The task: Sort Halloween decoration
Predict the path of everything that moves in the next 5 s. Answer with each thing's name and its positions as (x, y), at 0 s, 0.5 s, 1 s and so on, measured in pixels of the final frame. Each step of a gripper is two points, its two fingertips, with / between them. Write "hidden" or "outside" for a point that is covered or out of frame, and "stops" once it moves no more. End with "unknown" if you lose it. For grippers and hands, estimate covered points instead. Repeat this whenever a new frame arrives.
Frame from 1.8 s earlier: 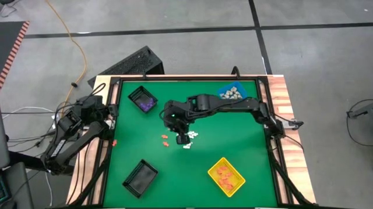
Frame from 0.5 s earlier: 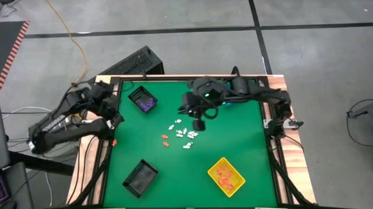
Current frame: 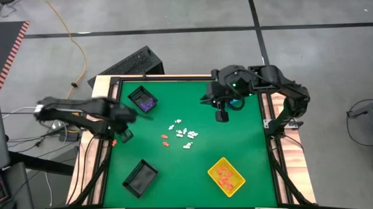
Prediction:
robot's left gripper: (125, 131)/(125, 131) (119, 140)/(119, 140) (110, 142)/(110, 142) (112, 143)/(112, 143) (116, 143)/(116, 143) (123, 137)/(123, 137) (113, 140)/(113, 140) (110, 138)/(110, 138) (117, 141)/(117, 141) (143, 139)/(143, 139) (120, 140)/(120, 140)
robot's right gripper: (200, 103)/(200, 100) (202, 103)/(201, 100) (203, 104)/(203, 101) (203, 104)/(202, 101) (204, 105)/(204, 102) stops

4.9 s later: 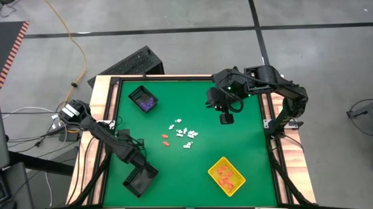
robot's left gripper: (123, 140)/(123, 140) (116, 138)/(116, 138) (116, 140)/(116, 140) (150, 137)/(150, 137) (146, 134)/(146, 134) (123, 132)/(123, 132) (126, 134)/(126, 134) (130, 138)/(130, 138) (154, 135)/(154, 135) (150, 132)/(150, 132) (135, 143)/(135, 143)
robot's right gripper: (206, 107)/(206, 104) (206, 106)/(206, 103) (204, 106)/(203, 103) (204, 106)/(204, 102) (175, 124)/(174, 121) (175, 126)/(174, 126) (184, 120)/(184, 119) (190, 125)/(189, 125) (190, 125)/(190, 125) (185, 132)/(185, 132) (179, 128)/(179, 128)

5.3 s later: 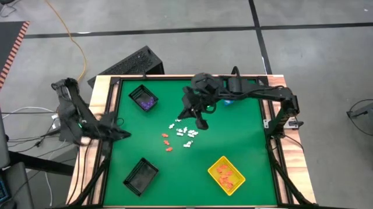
orange candy-shaped decoration: (165, 135) (165, 135) (165, 135) (165, 135) (165, 135) (165, 135) (165, 135) (165, 135) (165, 135) (165, 134) (173, 133)
robot's left gripper: (132, 136)/(132, 136) (120, 142)/(120, 142) (140, 146)/(140, 146) (139, 133)/(139, 133) (145, 126)/(145, 126) stops
robot's right gripper: (178, 119)/(178, 119) (186, 109)/(186, 109) (192, 109)/(192, 108) (191, 113)/(191, 113) (184, 114)/(184, 114) (176, 131)/(177, 130) (166, 135)/(167, 128) (162, 136)/(163, 129) (166, 136)/(167, 131) (166, 135)/(167, 133) (172, 131)/(172, 130)

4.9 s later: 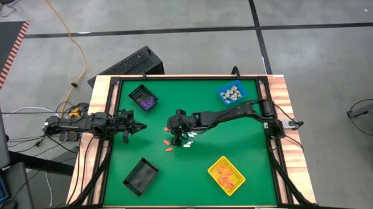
orange candy-shaped decoration: (169, 149) (169, 149) (169, 149) (169, 149) (169, 149) (169, 149) (169, 149) (169, 149) (169, 149) (169, 149) (189, 152)
orange candy-shaped decoration: (167, 129) (200, 150) hidden hidden hidden hidden (224, 170) stops
robot's right gripper: (167, 130)/(168, 128) (202, 151)/(202, 149) (226, 173)/(226, 172) (227, 176)/(228, 170) (216, 163)/(216, 152) (172, 139)/(173, 129) (166, 144)/(166, 136) (170, 151)/(169, 142) (170, 155)/(169, 146) (171, 152)/(171, 149) (175, 146)/(175, 144)

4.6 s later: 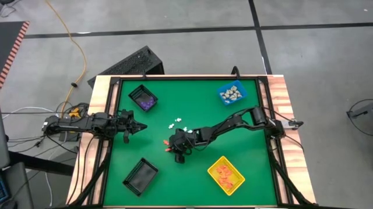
orange candy-shaped decoration: (168, 149) (194, 152) (220, 155) (235, 157) hidden hidden hidden hidden (224, 173) stops
robot's right gripper: (171, 151)/(171, 149) (179, 146)/(179, 145) (224, 147)/(225, 146) (235, 163)/(236, 161) (226, 173)/(226, 172) (225, 173)/(227, 168) (226, 175)/(228, 166) (223, 166)/(224, 156) (185, 150)/(185, 140) (162, 150)/(164, 142) (161, 144)/(164, 137)

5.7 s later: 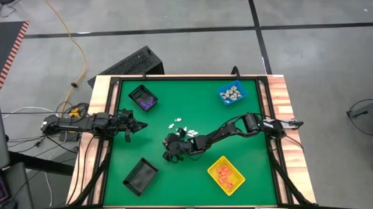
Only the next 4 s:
orange candy-shaped decoration: (166, 142) hidden hidden hidden hidden hidden (223, 170) stops
robot's right gripper: (165, 143)/(167, 140) (165, 141)/(166, 140) (179, 132)/(179, 130) (219, 143)/(219, 141) (225, 165)/(226, 164) (228, 177)/(228, 175) (228, 178)/(228, 172) (226, 181)/(226, 173) (226, 177)/(226, 170)

